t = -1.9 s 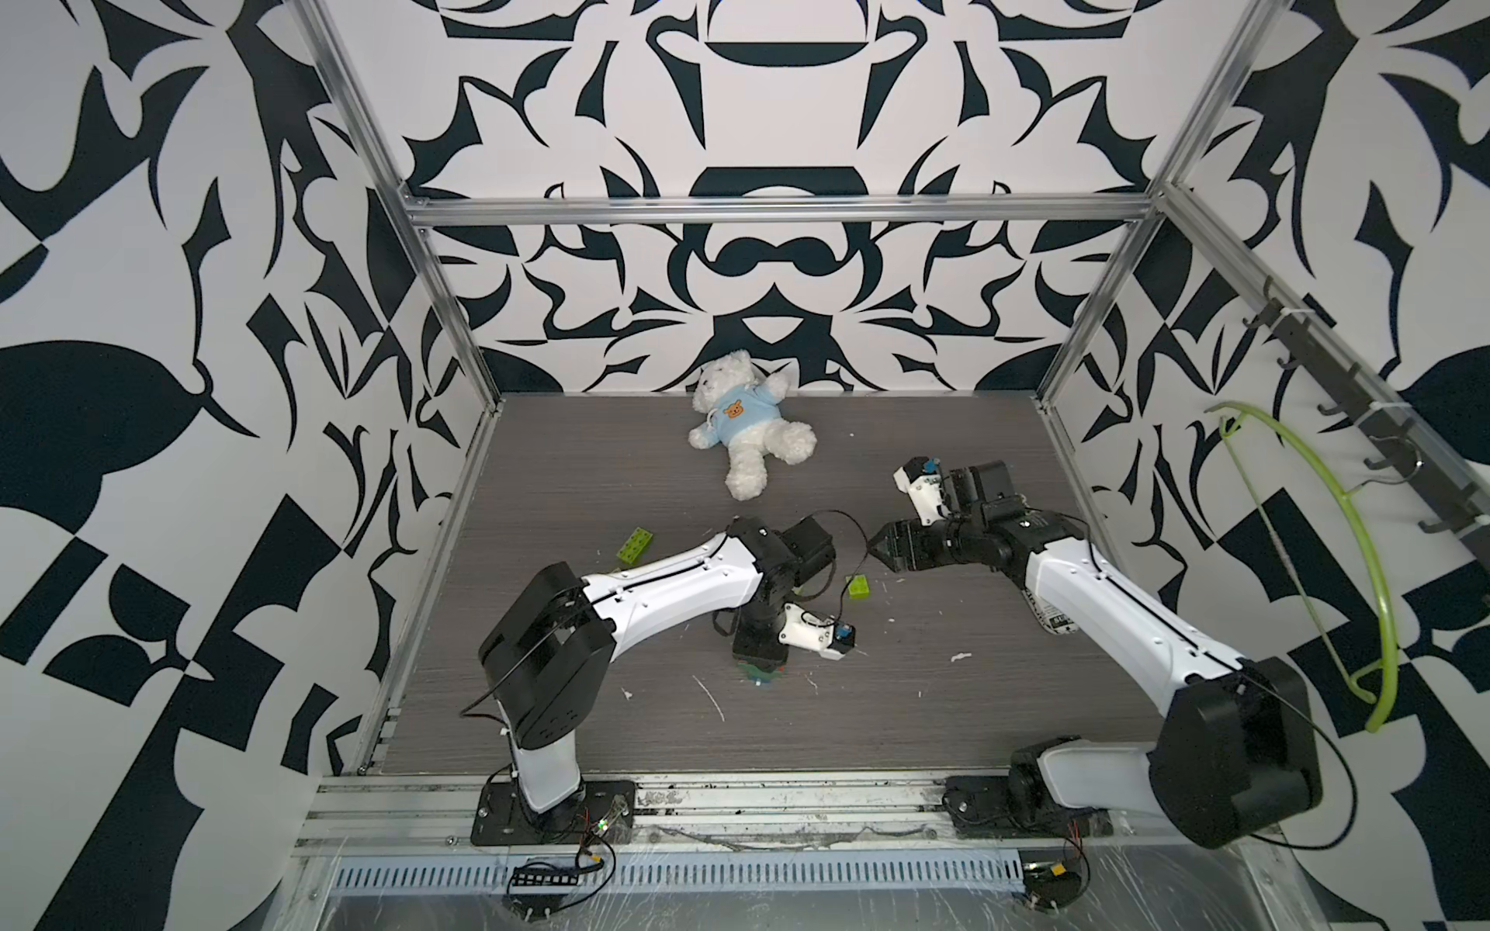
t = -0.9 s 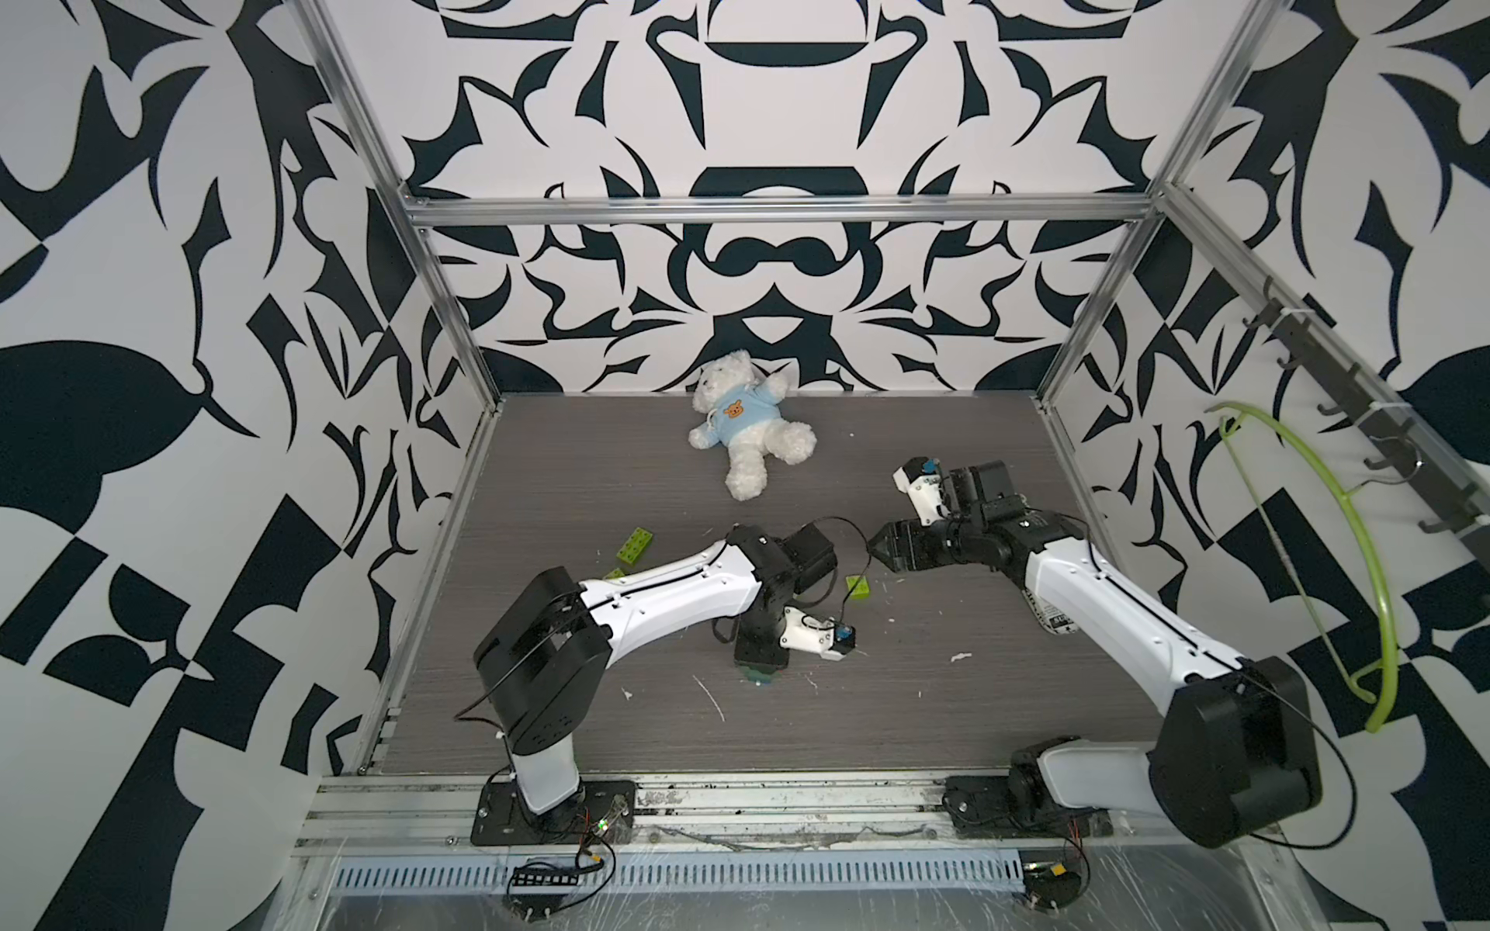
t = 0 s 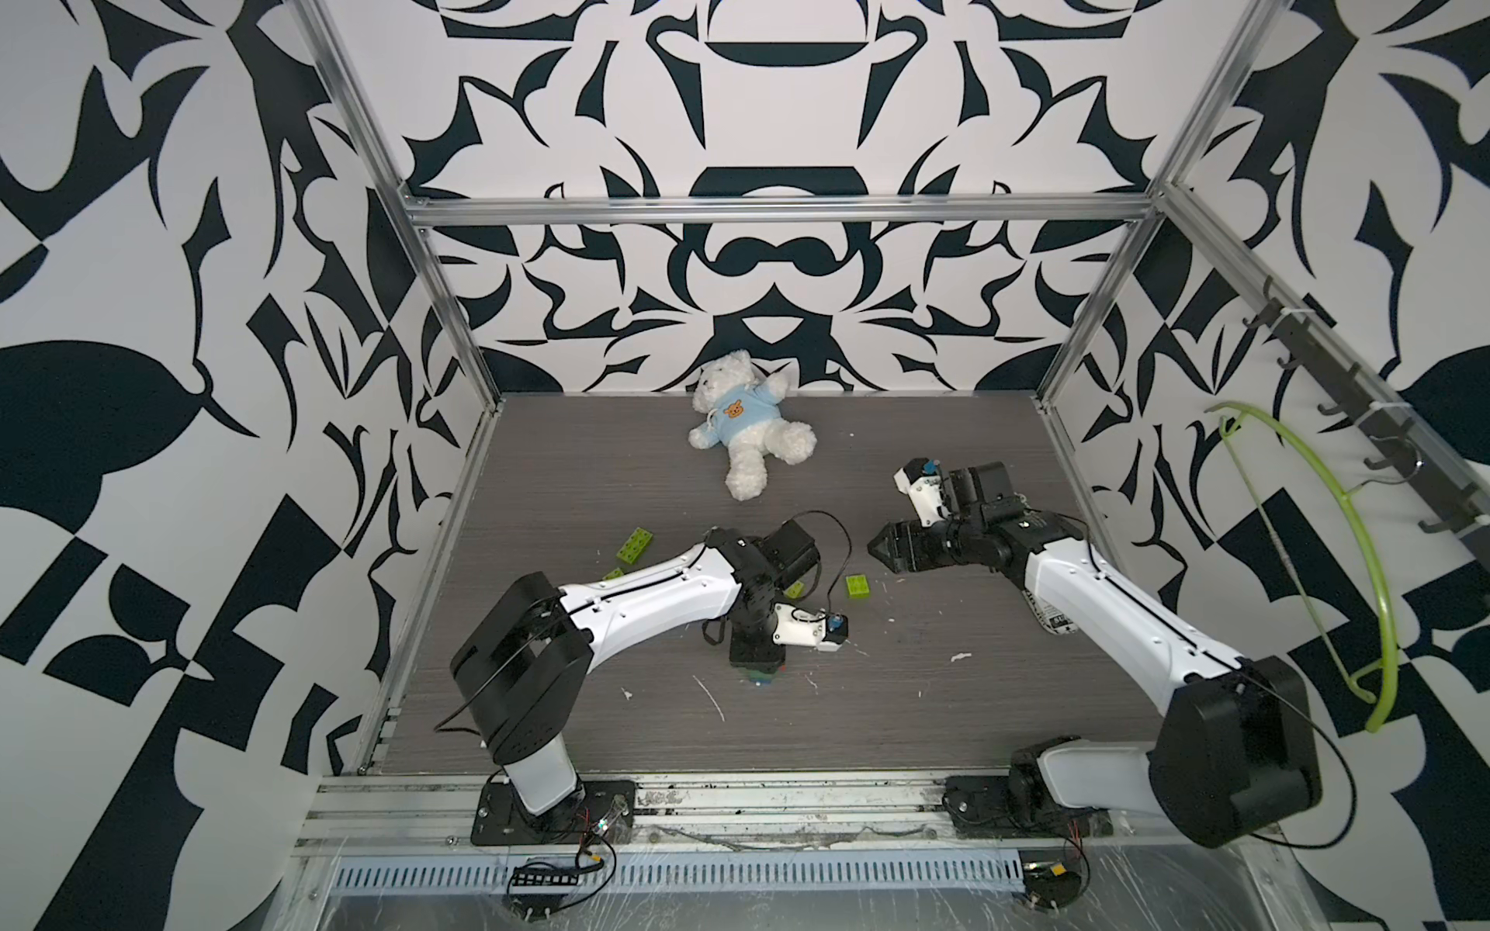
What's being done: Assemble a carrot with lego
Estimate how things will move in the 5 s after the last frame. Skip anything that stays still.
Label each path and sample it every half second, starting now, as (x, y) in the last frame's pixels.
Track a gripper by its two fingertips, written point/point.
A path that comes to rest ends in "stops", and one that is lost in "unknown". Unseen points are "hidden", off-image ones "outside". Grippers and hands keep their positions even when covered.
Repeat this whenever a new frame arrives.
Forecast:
dark green lego brick: hidden hidden hidden (899, 547) hidden (791, 616) (767, 654) stops
robot's left gripper: (769, 654)/(767, 676) (774, 639)/(775, 681) (771, 557)/(789, 608) (743, 549)/(770, 599) (679, 518)/(720, 550) (612, 518)/(661, 527) (600, 520)/(651, 527) (604, 525)/(654, 533) stops
robot's right gripper: (867, 547)/(898, 542) (872, 547)/(905, 543) (874, 547)/(913, 547) (881, 543)/(902, 543) (865, 524)/(881, 517) (790, 643)/(792, 622) (774, 666)/(774, 646) stops

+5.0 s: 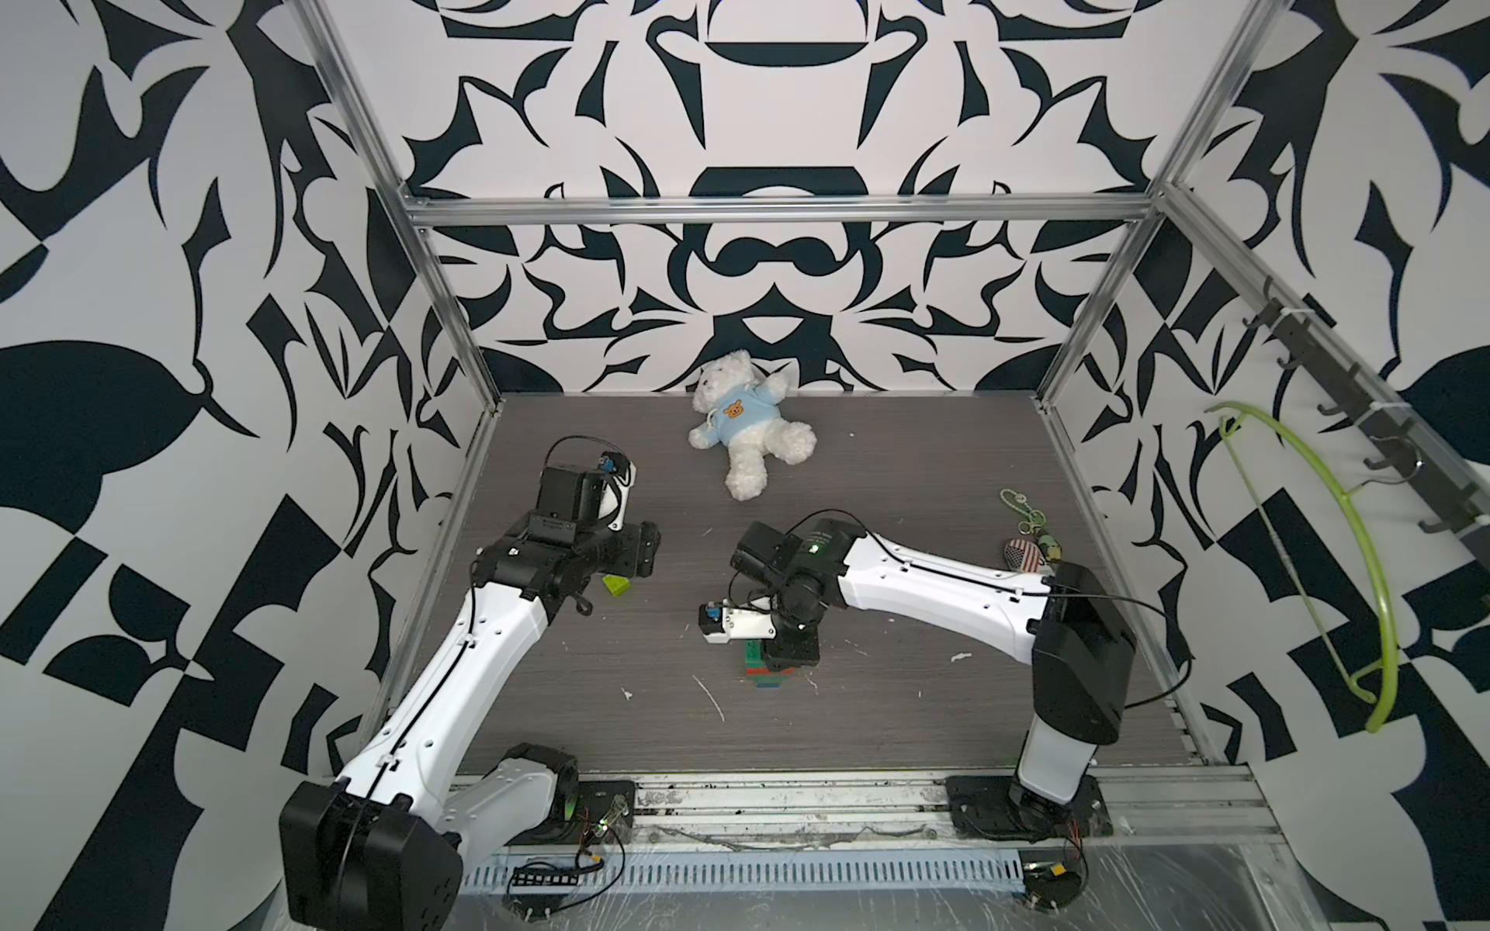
robot's right gripper: (768, 668)/(768, 648) (770, 670)/(770, 650) (772, 673)/(773, 652) (774, 673)/(775, 653) (771, 676)/(772, 656) (771, 683)/(774, 650) (785, 620)/(799, 586) (817, 573)/(844, 554) (839, 581)/(871, 572) (844, 588)/(866, 583) (824, 577)/(838, 565)

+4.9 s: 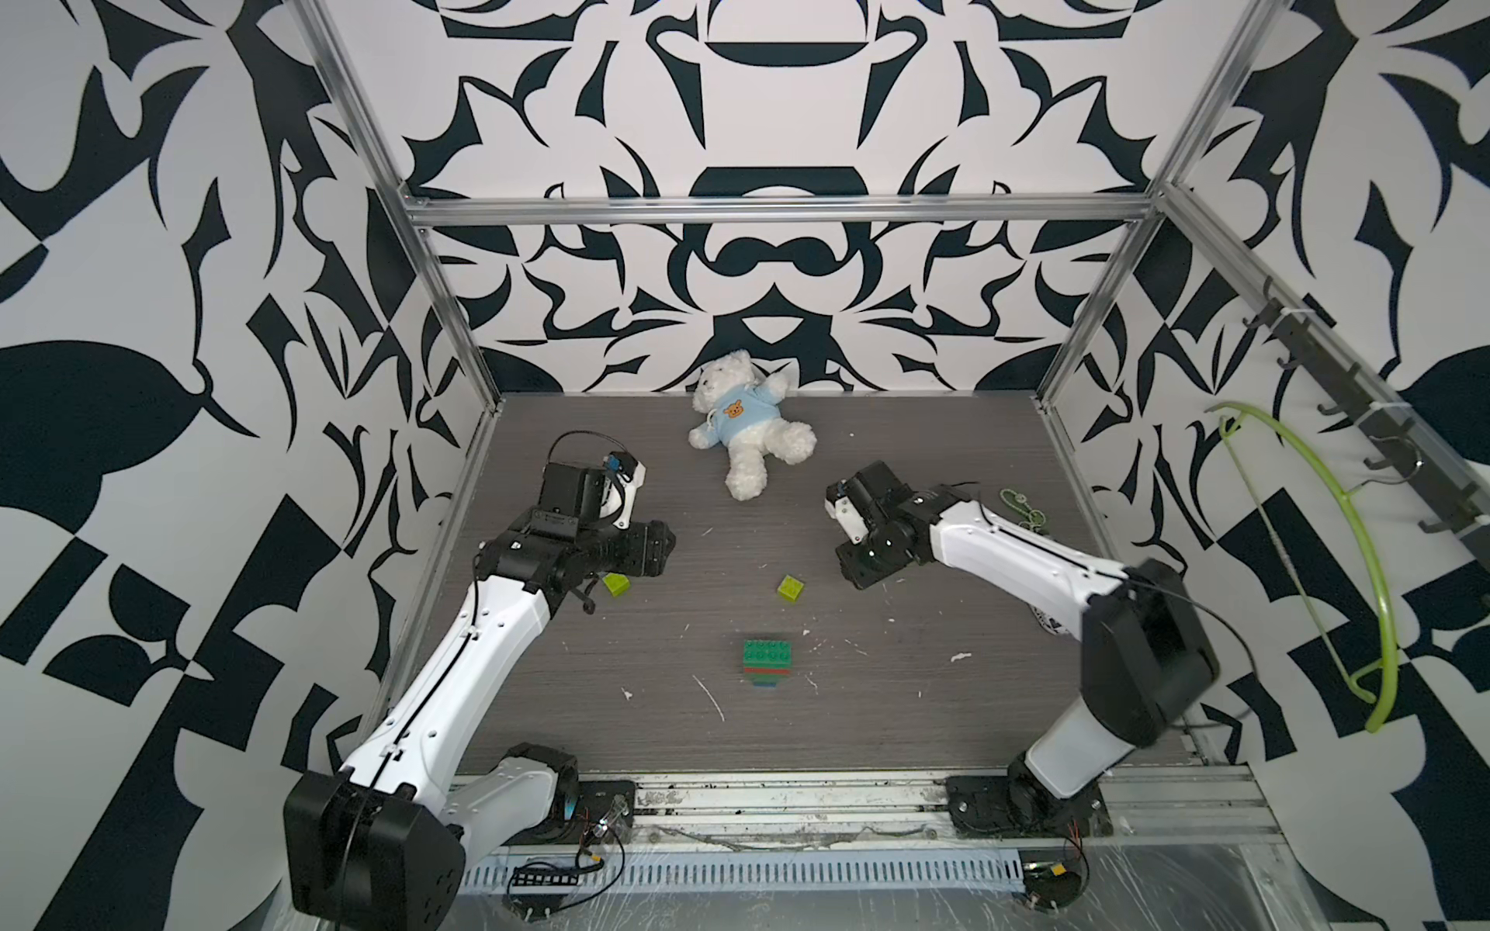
robot's left gripper: (627, 534)/(673, 541) (652, 571)/(688, 596) (661, 602)/(686, 637) stops
robot's right gripper: (841, 573)/(856, 565) (787, 646)/(791, 626) (768, 656)/(770, 635) stops

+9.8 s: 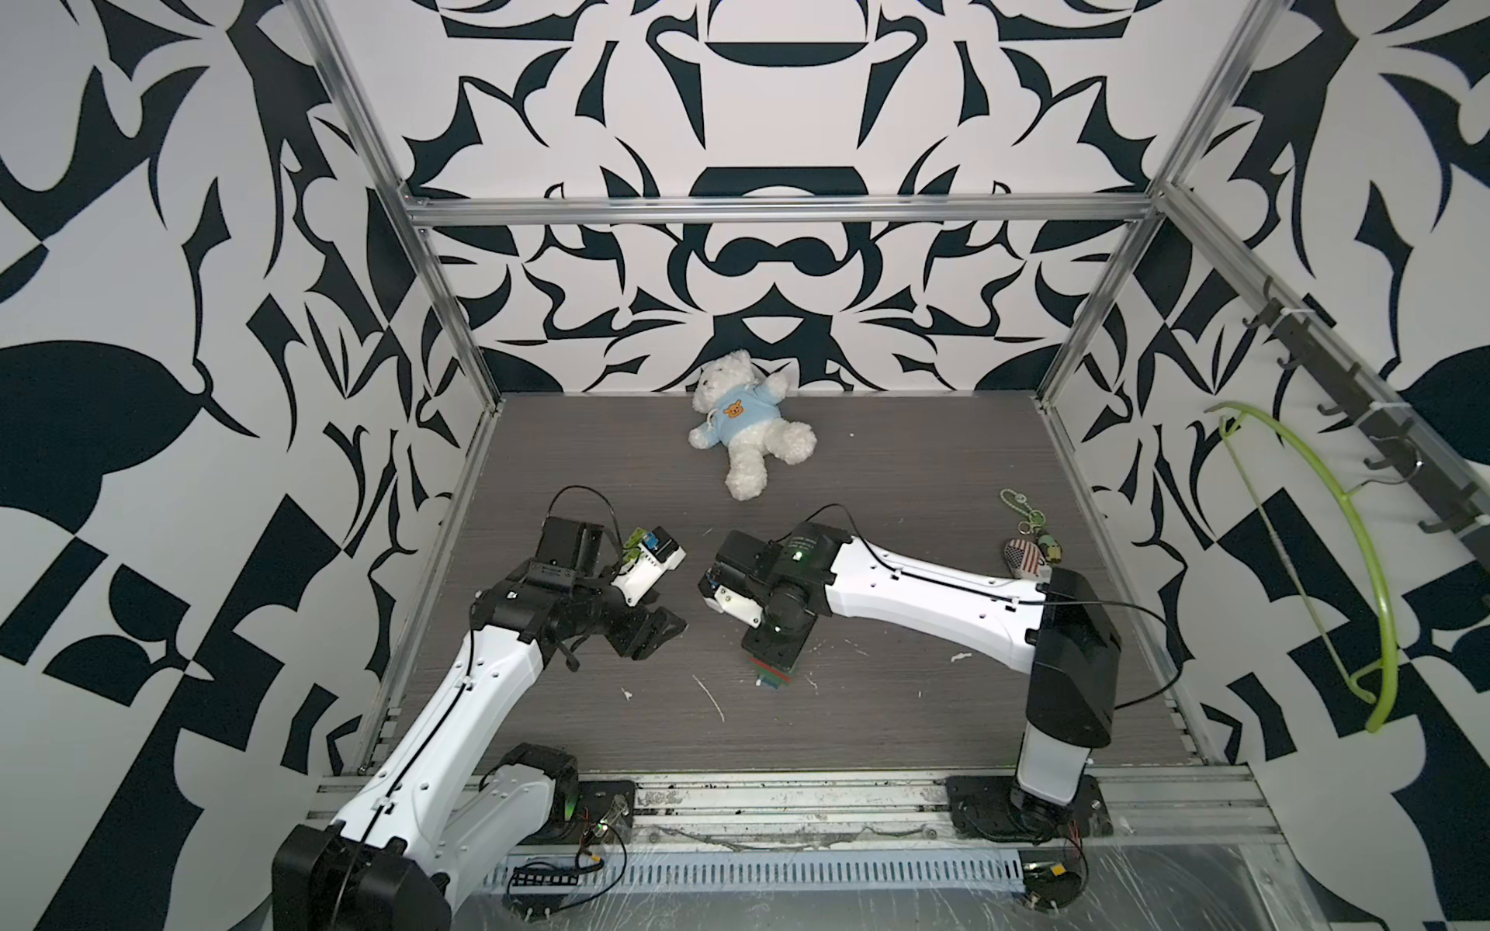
long lime lego brick: (633, 545) (633, 545) (633, 545) (633, 545) (633, 545) hidden (624, 547) (622, 550) (633, 550) (721, 542) (770, 596)
robot's left gripper: (656, 596)/(682, 626) (656, 596)/(682, 626) (655, 596)/(682, 626) (648, 589)/(680, 617) (618, 551)/(665, 566) (612, 542)/(653, 557) (624, 531)/(644, 541) (617, 538)/(646, 552) (619, 548)/(635, 556) (692, 511)/(701, 531) (778, 605)/(771, 628)
robot's right gripper: (763, 659)/(774, 640) (766, 663)/(777, 645) (763, 662)/(775, 635) (753, 633)/(773, 591) (788, 581)/(818, 563) (789, 566)/(819, 550) (801, 570)/(830, 552) (808, 579)/(837, 561) (814, 589)/(843, 571) (837, 589)/(864, 578) (872, 573)/(903, 569)

